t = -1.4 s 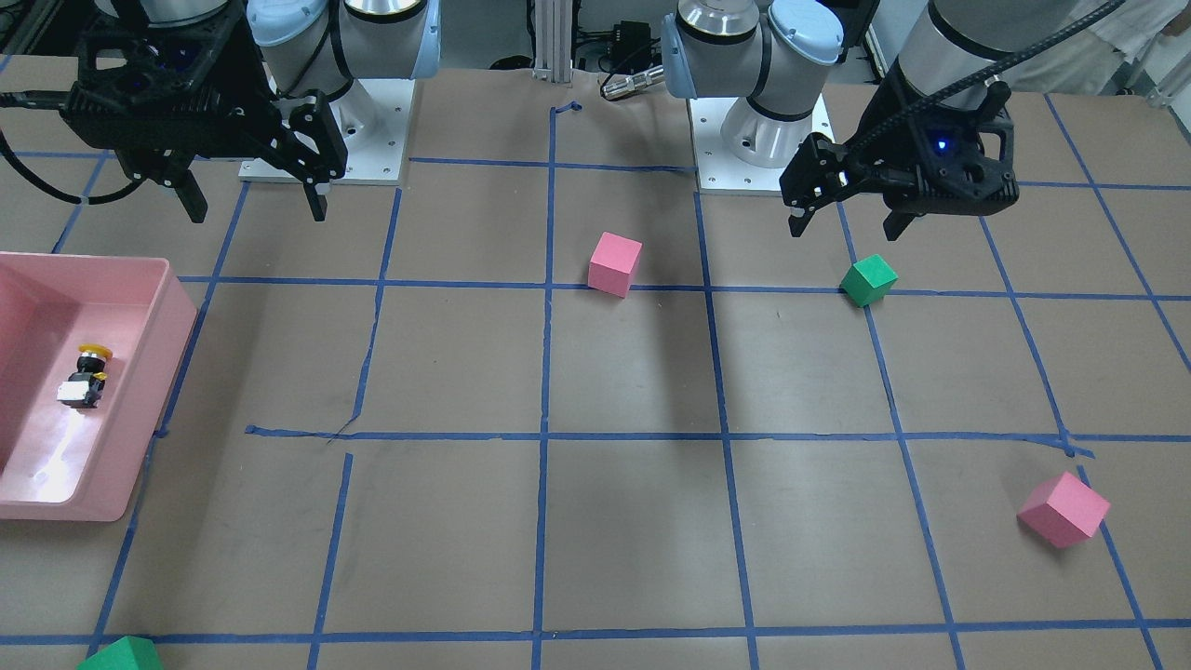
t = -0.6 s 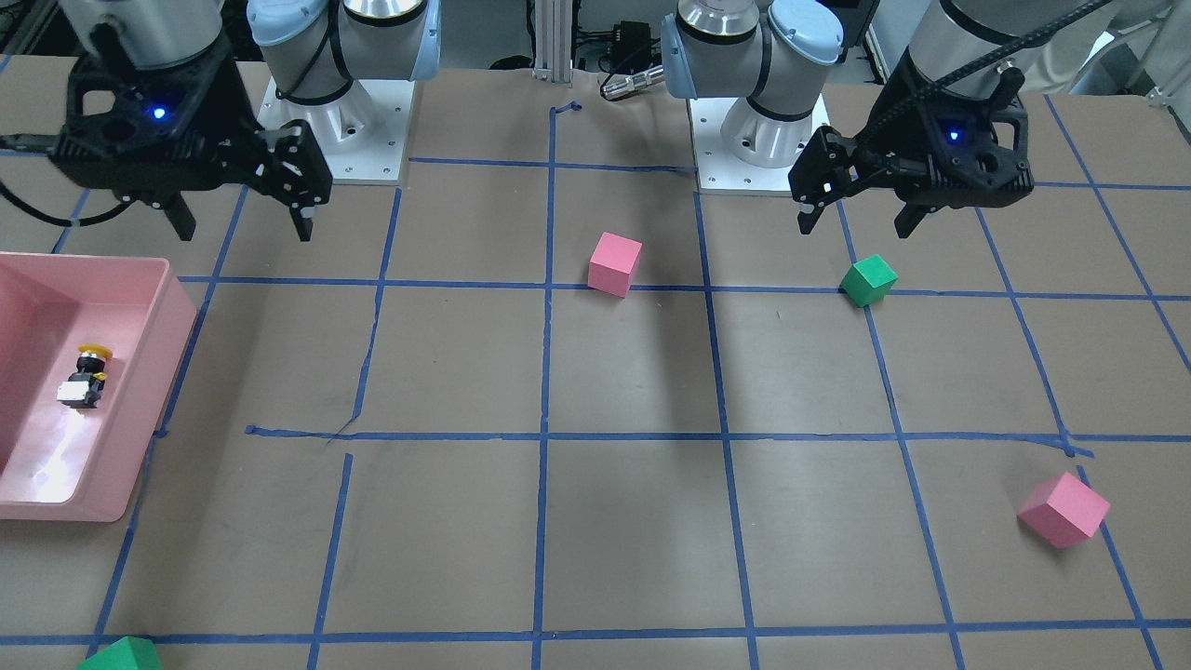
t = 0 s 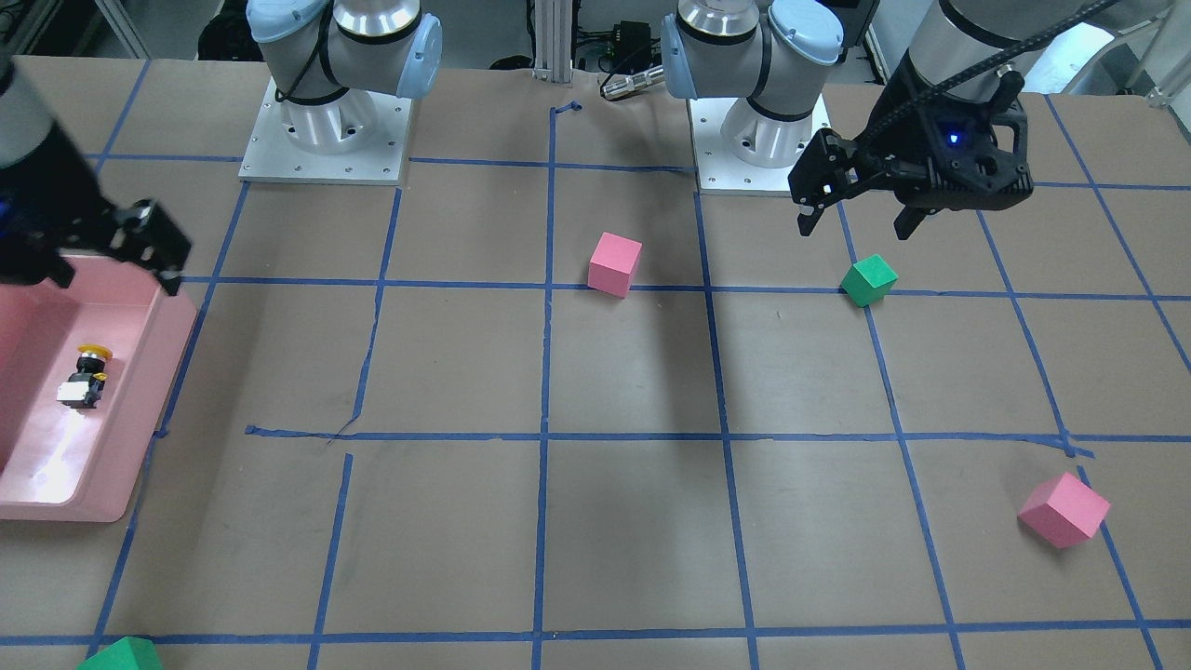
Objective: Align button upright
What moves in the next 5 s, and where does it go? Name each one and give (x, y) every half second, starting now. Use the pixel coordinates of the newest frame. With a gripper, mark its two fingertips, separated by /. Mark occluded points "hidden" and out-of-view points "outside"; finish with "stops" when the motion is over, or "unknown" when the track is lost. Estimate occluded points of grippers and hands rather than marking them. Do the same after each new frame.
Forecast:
yellow-capped push button: (84, 378) (84, 378) (84, 378) (84, 378) (84, 378) (84, 378) (78, 378) (47, 378) (16, 378) (163, 401) (319, 425)
robot's right gripper: (109, 320)/(13, 315) (35, 360)/outside (74, 375)/outside (97, 379)/(25, 374) (108, 378)/(38, 373) (110, 380)/(50, 376) (118, 382)/(63, 379) (108, 382)/(76, 381) (50, 386)/(15, 382) (42, 377)/outside (311, 399)/(268, 397)

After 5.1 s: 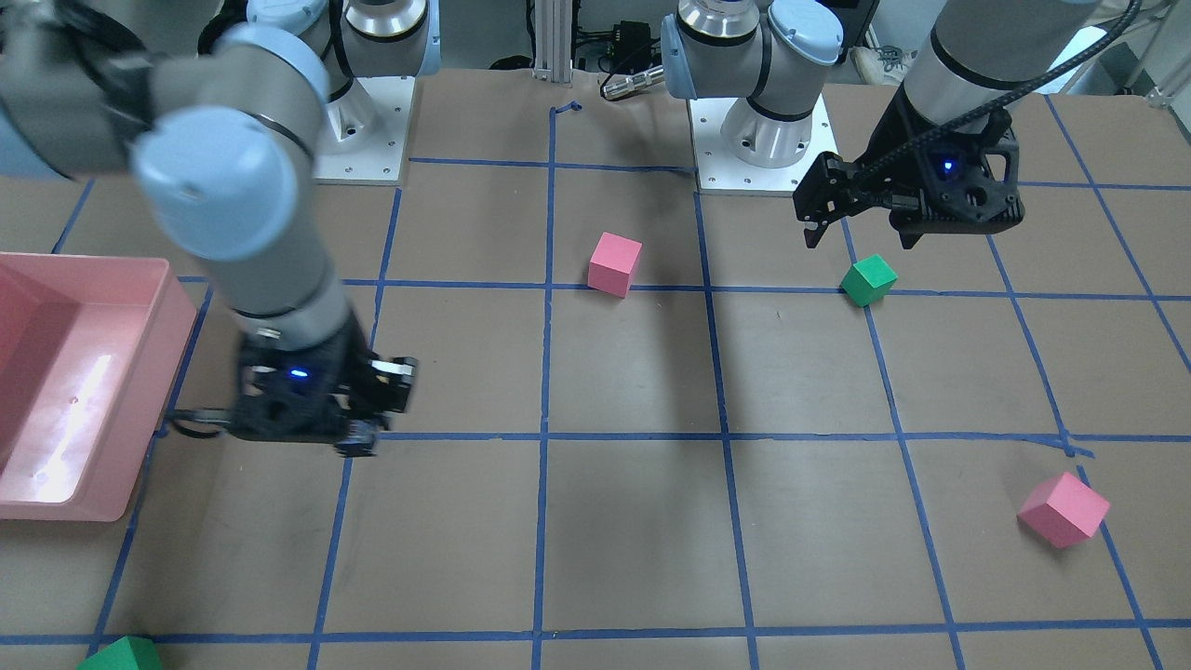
yellow-capped push button: (359, 432) hidden hidden hidden hidden (547, 412) stops
robot's left gripper: (907, 230)/(814, 237) (907, 230)/(814, 237) (908, 229)/(815, 236) (905, 229)/(812, 236) (903, 230)/(811, 236) (910, 231)/(818, 239) (913, 230)/(820, 238) (913, 229)/(820, 238) (910, 239)/(818, 247) (869, 280)/(783, 289) (733, 335)/(654, 343)
robot's right gripper: (379, 418)/(337, 417) (463, 449)/(429, 449) (473, 447)/(441, 447) (524, 426)/(492, 426) (542, 420)/(511, 420) (567, 411)/(536, 412) (573, 415)/(543, 416) (584, 414)/(532, 417) (489, 376)/(410, 378) (351, 246)/(248, 247) (337, 203)/(229, 204)

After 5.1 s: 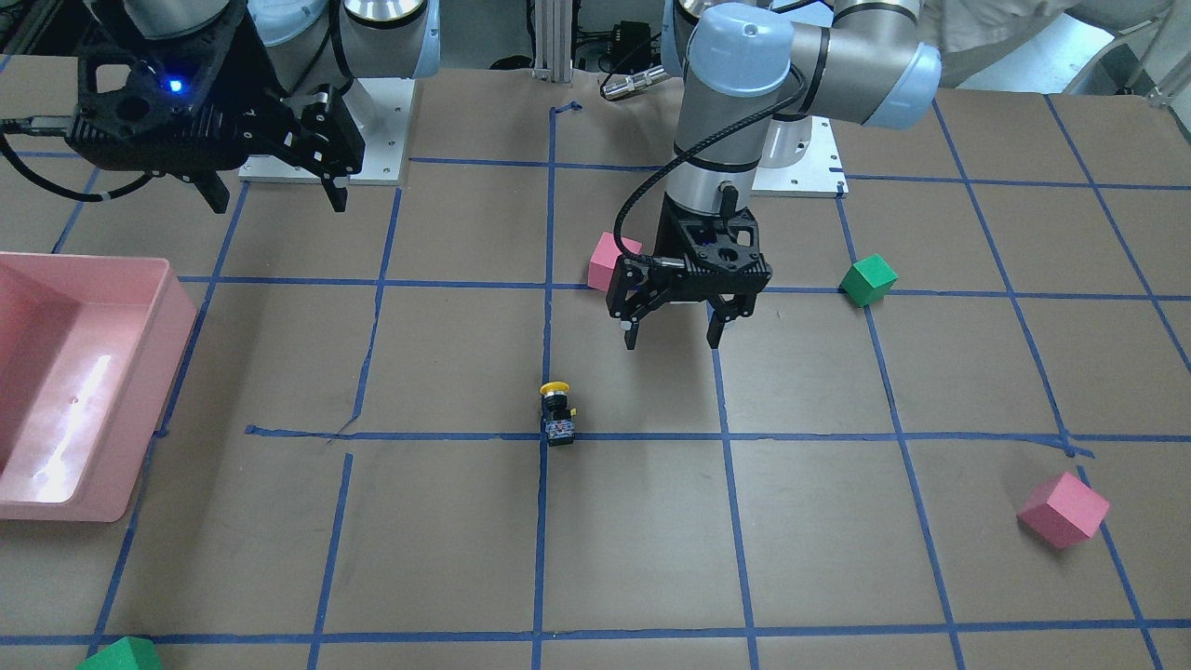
yellow-capped push button: (556, 413) (556, 413) (556, 413) (556, 413) (556, 413) (553, 413) (541, 412) (538, 416) (536, 407) (534, 396) (535, 389)
robot's left gripper: (709, 341)/(632, 349) (657, 357)/(584, 364) (623, 378)/(555, 387) (602, 388)/(539, 399) (593, 397)/(540, 407) (570, 403)/(548, 408) (541, 397)/(519, 407) (539, 398)/(522, 413) (540, 393)/(530, 414) (524, 372)/(517, 393) (530, 365)/(524, 386)
robot's right gripper: (337, 205)/(230, 206) (326, 220)/(219, 219) (324, 249)/(215, 248) (328, 252)/(220, 251) stops

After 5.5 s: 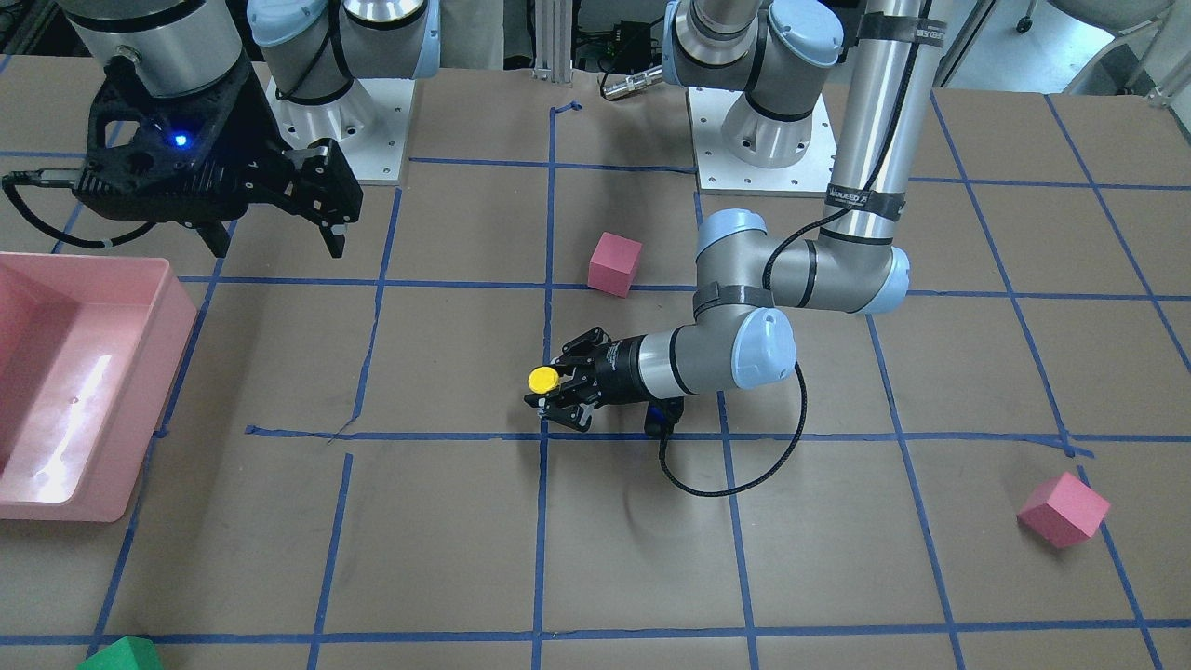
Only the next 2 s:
robot's left gripper: (541, 370)/(535, 393) (565, 362)/(552, 415) (613, 388)/(597, 448) (749, 408)/(707, 460) (877, 345)/(798, 377)

